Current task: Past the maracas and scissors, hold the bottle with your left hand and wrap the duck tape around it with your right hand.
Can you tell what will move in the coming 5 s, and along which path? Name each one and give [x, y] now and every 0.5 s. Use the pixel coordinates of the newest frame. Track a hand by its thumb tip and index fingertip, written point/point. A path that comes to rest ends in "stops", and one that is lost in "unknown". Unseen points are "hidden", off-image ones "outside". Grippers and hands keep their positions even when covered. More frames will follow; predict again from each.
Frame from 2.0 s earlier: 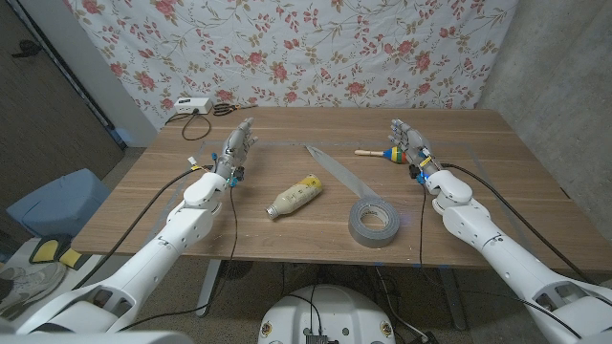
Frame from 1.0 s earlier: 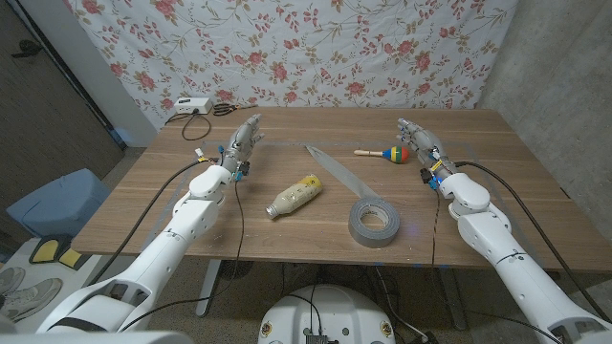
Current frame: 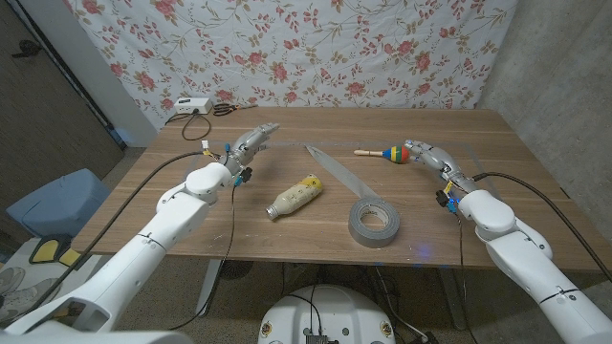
left robot hand: [267, 146]/[279, 125] [286, 146]/[278, 136] [296, 158]/[281, 144] [295, 174]/[284, 155] [291, 190]/[280, 164] [285, 201]/[274, 172] [289, 204]/[275, 177] [290, 204]/[274, 180] [284, 202]/[268, 178] [279, 200]/[262, 177] [274, 198]/[256, 176]
right robot hand: [409, 158]/[405, 142] [418, 168]/[413, 154] [424, 171]/[419, 157] [428, 172]/[424, 157] [431, 173]/[427, 158] stops

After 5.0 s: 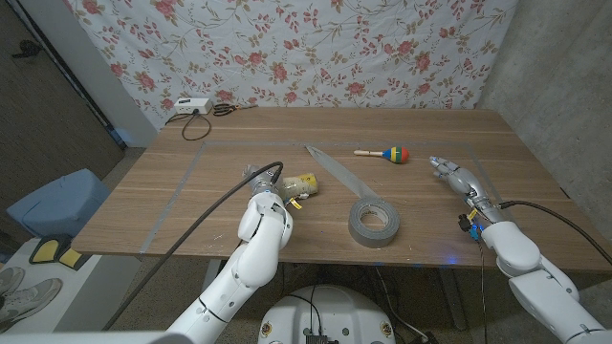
cream bottle with yellow label: [291, 188] [294, 186] [301, 180] [308, 176] [310, 170] [310, 154] [309, 143] [309, 137] [308, 131] stops
left robot hand: [274, 198]/[256, 176] [276, 196]/[262, 175] [282, 191]/[273, 172] [290, 188]/[283, 171] [291, 187]/[285, 173] [292, 173]/[286, 160] [292, 163]/[285, 149] [290, 156]/[284, 143] [289, 150]/[283, 137] stops
right robot hand: [434, 174]/[430, 159] [433, 171]/[429, 156] [433, 167]/[428, 153] [431, 162]/[426, 150] [429, 157]/[423, 147] [416, 157]/[419, 151] [406, 165]/[415, 160] [398, 178]/[411, 169] [391, 190]/[406, 179] [383, 199]/[400, 185] [380, 206]/[395, 190]

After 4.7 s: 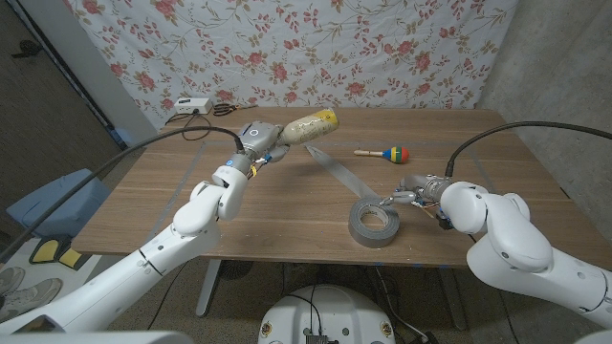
cream bottle with yellow label: [307, 128] [304, 127] [302, 126] [301, 126] [299, 127] [298, 127] [296, 127] [295, 127] [298, 126] [304, 126] [318, 127]
gray duct tape roll: [374, 222] [374, 222] [376, 221] [386, 216] [396, 214] [391, 189] [386, 164] [382, 140] [376, 123] [370, 107] [366, 93]
left robot hand: [288, 147]/[282, 134] [286, 147]/[280, 132] [284, 146]/[278, 131] [283, 146]/[277, 131] [280, 147]/[274, 132] [280, 147]/[273, 132] [279, 148]/[272, 132] [278, 148]/[271, 133] [282, 147]/[275, 132] [288, 146]/[281, 131] [302, 148]/[293, 133]
right robot hand: [380, 203]/[397, 187] [380, 209]/[394, 192] [381, 214]/[392, 195] [388, 211]/[398, 192] [394, 210]/[404, 190] [392, 187]/[399, 166] [390, 164]/[395, 141] [388, 140]/[391, 117] [382, 122]/[383, 97] [377, 105]/[375, 79] [371, 93]/[368, 64]

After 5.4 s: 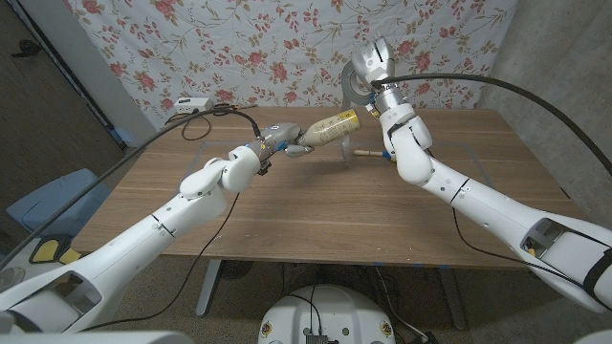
cream bottle with yellow label: [329, 129] [337, 135] [338, 137] [333, 135] [326, 128] [320, 116] [316, 108] [315, 103] [316, 97] [321, 93] [327, 91]
gray duct tape roll: [363, 82] [360, 64] [358, 52] [357, 49] [364, 54] [371, 62] [379, 69] [384, 75] [386, 80] [385, 85] [387, 93]
left robot hand: [313, 149]/[303, 134] [319, 154]/[312, 138] [321, 155]/[315, 138] [318, 152]/[309, 136] [311, 146]/[304, 131] [306, 139]/[297, 124] [304, 132]/[293, 119] [309, 128]/[292, 117] [314, 122]/[295, 116] [319, 117]/[305, 116] [324, 114]/[315, 116]
right robot hand: [367, 82]/[363, 53] [364, 64]/[361, 32] [365, 54]/[361, 19] [365, 52]/[358, 16] [372, 56]/[366, 21] [378, 65]/[373, 28] [385, 72]/[382, 36] [390, 78]/[390, 42] [393, 82]/[394, 46] [392, 86]/[395, 51] [393, 94]/[397, 61]

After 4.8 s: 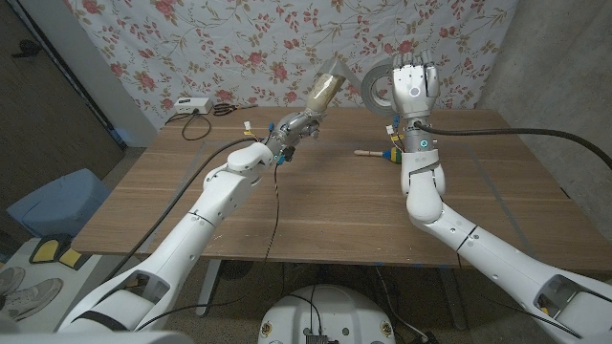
cream bottle with yellow label: [325, 91] [331, 91] [365, 144] [372, 148] [367, 141] [363, 133] [359, 125] [353, 119] [347, 117] [341, 116] [336, 114]
gray duct tape roll: [385, 88] [388, 99] [392, 104] [393, 103] [391, 98] [388, 89] [382, 78] [375, 71] [368, 69] [361, 68] [358, 66]
small white bottle cap: hidden hidden hidden hidden [310, 177] [272, 193] [261, 198] [260, 199] hidden hidden hidden
left robot hand: [323, 115]/[312, 117] [326, 113]/[319, 116] [334, 112]/[332, 111] [339, 121]/[333, 126] [339, 132]/[328, 129] [341, 139]/[323, 127] [344, 137]/[327, 126] [347, 133]/[331, 124] [349, 127]/[333, 120] [352, 122]/[335, 117] [351, 118]/[335, 114]
right robot hand: [392, 90]/[396, 55] [394, 99]/[400, 70] [398, 104]/[403, 75] [399, 103]/[403, 74] [397, 98]/[402, 68] [395, 90]/[400, 58] [390, 82]/[396, 48] [385, 76]/[390, 41] [378, 75]/[381, 38] [372, 74]/[373, 36] [369, 73]/[370, 34]

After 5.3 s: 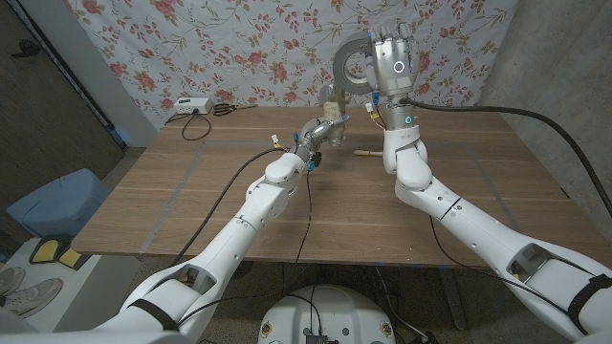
cream bottle with yellow label: [334, 114] [334, 112] [330, 105] [333, 101] [336, 94] [341, 88] [350, 87] [358, 87] [366, 90] stops
gray duct tape roll: [361, 65] [368, 65] [382, 67] [390, 69] [393, 74] [393, 78] stops
left robot hand: [349, 117]/[334, 114] [348, 111]/[337, 113] [340, 100]/[341, 112] [342, 94]/[346, 107] [342, 87]/[351, 100] [345, 81]/[356, 97] [351, 81]/[364, 95] [357, 84]/[373, 94] [365, 88]/[383, 95] [366, 88]/[391, 92] [362, 82]/[397, 86]
right robot hand: [371, 73]/[373, 32] [377, 73]/[383, 33] [390, 75]/[399, 36] [398, 78]/[408, 40] [401, 83]/[412, 46] [401, 87]/[412, 52] [398, 90]/[408, 54] stops

